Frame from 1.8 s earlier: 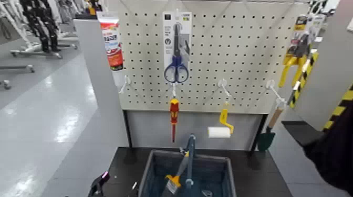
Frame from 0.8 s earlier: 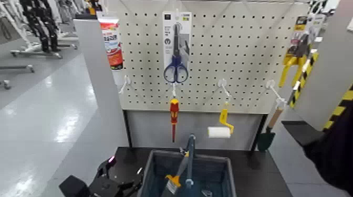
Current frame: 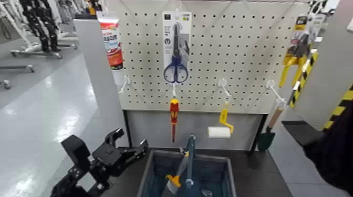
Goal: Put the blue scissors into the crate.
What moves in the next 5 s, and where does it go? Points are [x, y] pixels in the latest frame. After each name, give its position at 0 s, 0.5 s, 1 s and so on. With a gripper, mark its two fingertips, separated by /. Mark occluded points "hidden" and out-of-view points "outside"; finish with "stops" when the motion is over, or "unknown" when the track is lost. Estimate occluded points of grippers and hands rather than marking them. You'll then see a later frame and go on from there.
blue scissors in card packaging: [176, 47] [176, 47] [176, 47] [176, 47] [176, 47] [176, 47] [176, 47] [176, 46] [175, 44] [175, 42] [177, 29]
robot's left gripper: [123, 132]/[146, 143] [127, 114]/[148, 126] [132, 98]/[152, 110] [144, 83]/[162, 96] [150, 60]/[167, 75] [157, 48]/[174, 64] [169, 44]/[180, 55] [175, 46]/[175, 47] [175, 45]/[175, 45] [174, 43]/[175, 43] [176, 26]/[176, 27]

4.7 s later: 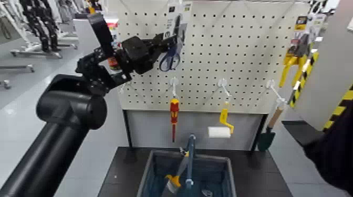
blue scissors in card packaging: [174, 36] [178, 24] [188, 58] [178, 97] [173, 124] [172, 143] [173, 155] [171, 172] [163, 182] stops
robot's left gripper: [174, 37]/[175, 38] [178, 23]/[179, 24] [187, 59]/[187, 60] [178, 96]/[178, 97] [173, 122]/[173, 122] [172, 138]/[173, 139] [174, 150]/[174, 150] [171, 154]/[176, 158] [163, 149]/[175, 161] [148, 143]/[167, 160] [119, 160]/[148, 174]

